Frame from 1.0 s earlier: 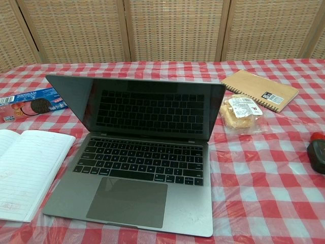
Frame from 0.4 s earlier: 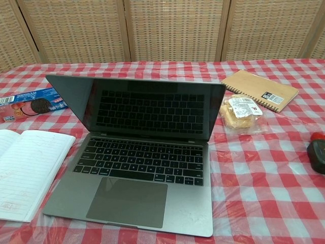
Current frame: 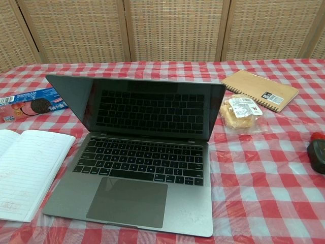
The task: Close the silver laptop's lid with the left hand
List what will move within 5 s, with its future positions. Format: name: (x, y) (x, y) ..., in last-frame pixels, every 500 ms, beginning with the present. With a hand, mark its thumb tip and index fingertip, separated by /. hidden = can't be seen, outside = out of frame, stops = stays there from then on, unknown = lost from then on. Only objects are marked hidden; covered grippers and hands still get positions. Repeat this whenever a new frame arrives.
silver laptop: (138, 150) (138, 150) (138, 150) (138, 150) (138, 150) (138, 150) (138, 151) (138, 158) (137, 169) (136, 178) (135, 182)
left robot hand: outside outside (0, 69)/(6, 56) (0, 41)/(59, 40) (27, 41)/(88, 48) (41, 57)/(100, 65) (42, 69)/(101, 77) (42, 75)/(97, 89) (45, 89)/(93, 114) (48, 113)/(91, 140) (53, 137)/(92, 164)

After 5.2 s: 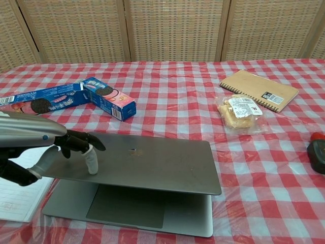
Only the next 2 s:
left robot hand: (55, 147)/(93, 173) (62, 173)/(97, 197) (62, 184)/(95, 206) (62, 187)/(100, 204) (46, 160)/(85, 133)

